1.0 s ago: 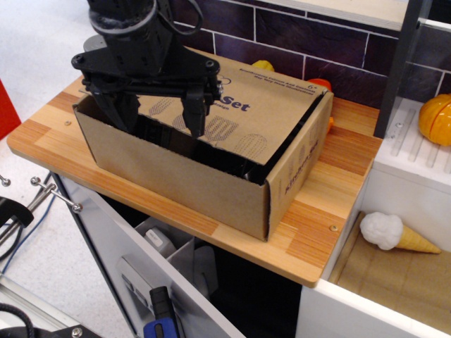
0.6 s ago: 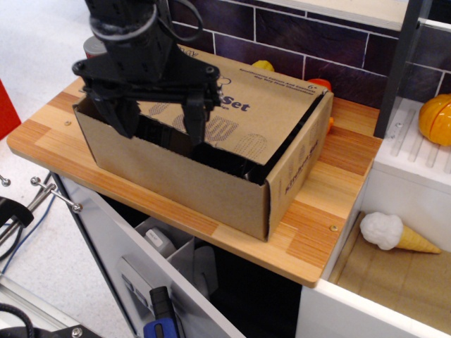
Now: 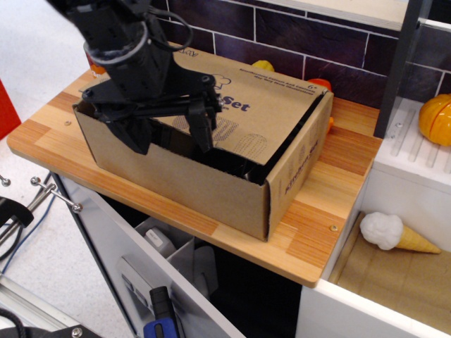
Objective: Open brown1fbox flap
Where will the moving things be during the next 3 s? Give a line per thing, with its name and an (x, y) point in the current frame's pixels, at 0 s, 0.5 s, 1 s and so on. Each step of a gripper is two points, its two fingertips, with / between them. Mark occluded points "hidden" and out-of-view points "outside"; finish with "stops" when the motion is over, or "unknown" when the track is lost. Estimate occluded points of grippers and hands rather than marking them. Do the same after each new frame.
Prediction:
brown cardboard box: (204, 141) (204, 141) (204, 141) (202, 129) (204, 115) (207, 111) (211, 109)
black robot gripper: (144, 154)/(207, 151) (151, 146)/(216, 143) (156, 131)/(221, 128) (171, 61)/(239, 57) outside outside outside

